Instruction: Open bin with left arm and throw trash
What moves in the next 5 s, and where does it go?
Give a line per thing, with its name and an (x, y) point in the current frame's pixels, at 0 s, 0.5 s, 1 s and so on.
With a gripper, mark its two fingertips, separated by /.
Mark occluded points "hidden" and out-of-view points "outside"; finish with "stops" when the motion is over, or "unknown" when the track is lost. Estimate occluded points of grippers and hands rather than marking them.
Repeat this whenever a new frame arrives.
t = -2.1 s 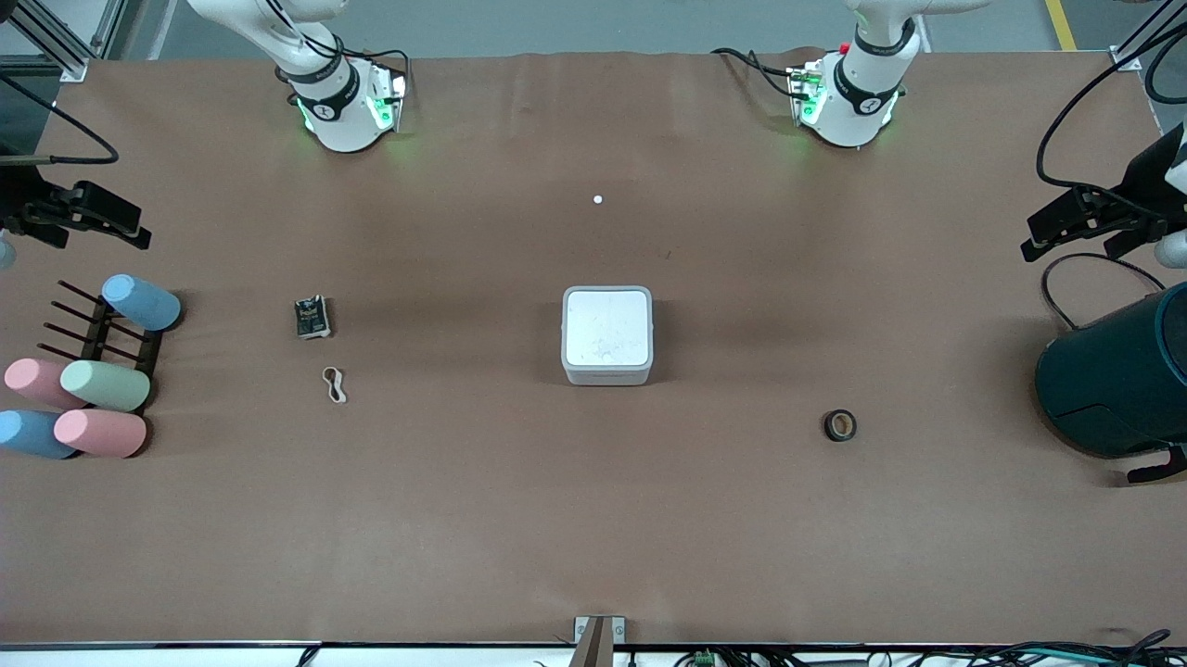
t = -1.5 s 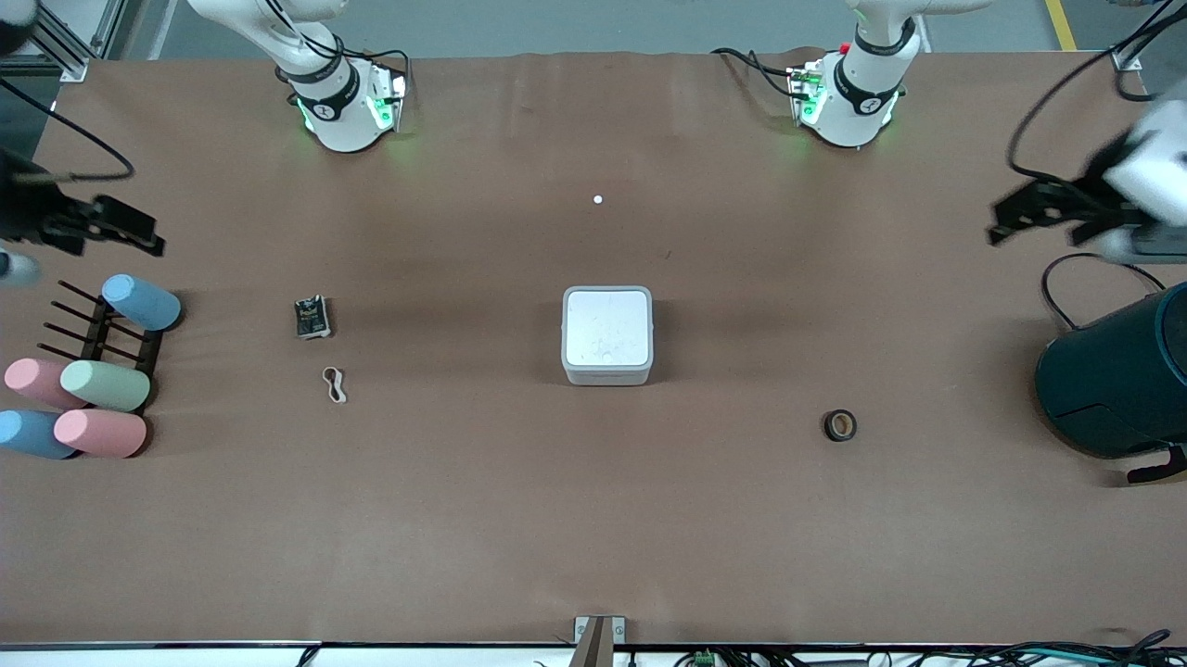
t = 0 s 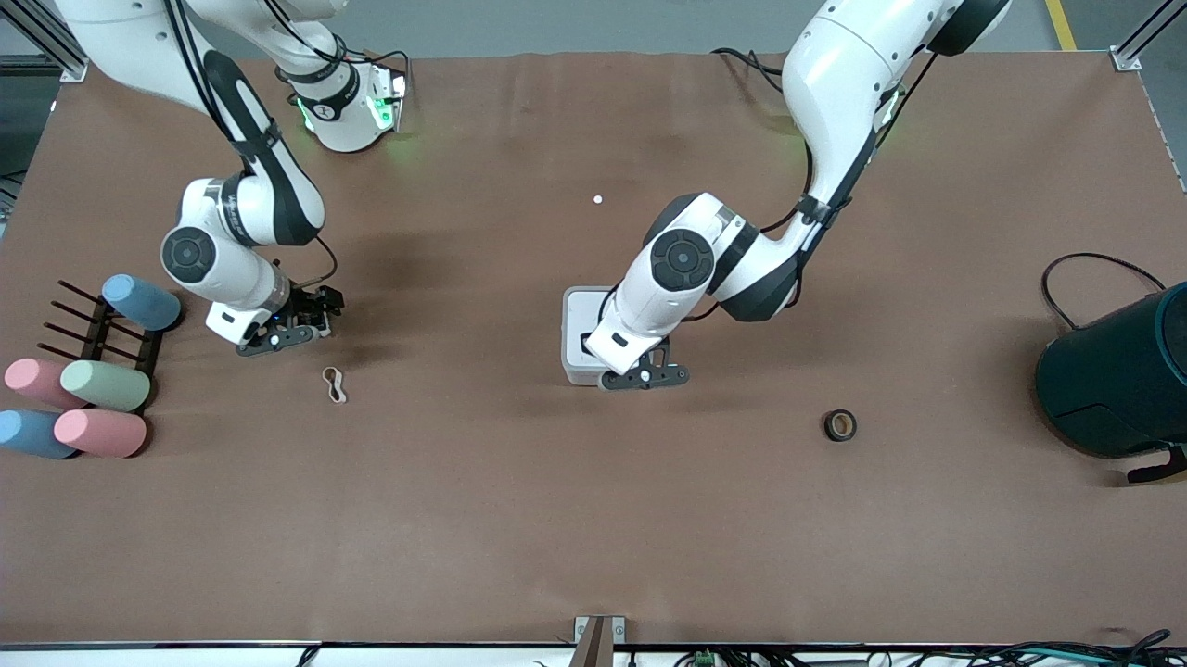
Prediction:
white bin lid: (606, 328) (606, 284) stops
small black packet: (312, 317) (312, 317) (299, 312) (414, 294) (576, 313) (608, 318) (605, 322) (599, 319) stops
robot's left gripper: (605, 360)/(605, 360) (650, 370)/(652, 370) (768, 409)/(796, 412) (816, 426)/(867, 439) (808, 419)/(854, 431) (818, 424)/(844, 430) (757, 411)/(784, 414) (681, 379)/(707, 379) (628, 353)/(654, 351) (618, 345)/(645, 343) (613, 347)/(656, 344)
robot's right gripper: (289, 323)/(334, 311) (305, 323)/(332, 315) (295, 313)/(313, 311) (404, 292)/(425, 295) (571, 320)/(590, 325) (591, 323)/(610, 327) (585, 323)/(603, 326) (567, 321)/(612, 332) (477, 318)/(530, 336) (319, 341)/(369, 344) (307, 368)/(352, 362)

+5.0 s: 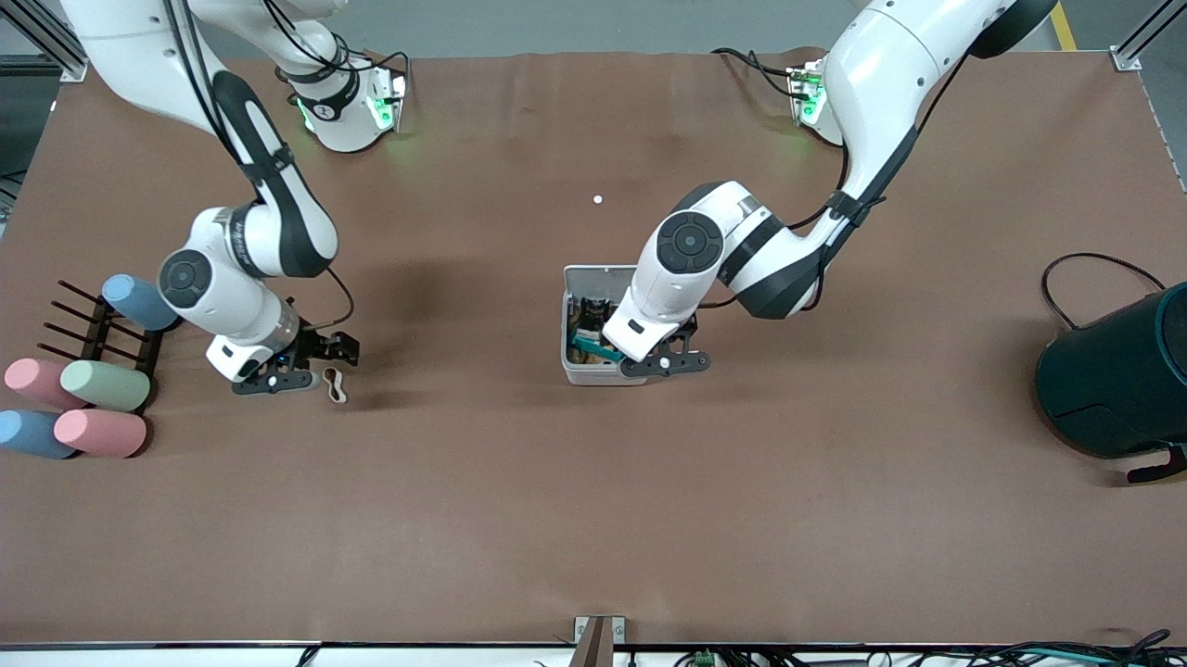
white looped band: (336, 384) (336, 384) (393, 369) (451, 355) (510, 340) (568, 339) hidden hidden hidden hidden hidden
robot's left gripper: (613, 347)/(657, 344) (679, 358)/(737, 344) (821, 333)/(888, 316) (994, 262)/(1071, 253) (1024, 246)/(1103, 244) (1037, 248)/(1117, 245) stops
robot's right gripper: (308, 368)/(353, 363) (315, 380)/(358, 373) (330, 382)/(341, 381) (355, 362)/(359, 362) (511, 327)/(515, 328) (581, 322)/(584, 324) (598, 303)/(601, 304) (590, 310)/(594, 311) (575, 302)/(612, 313) (496, 300)/(548, 325) (236, 247)/(297, 264)

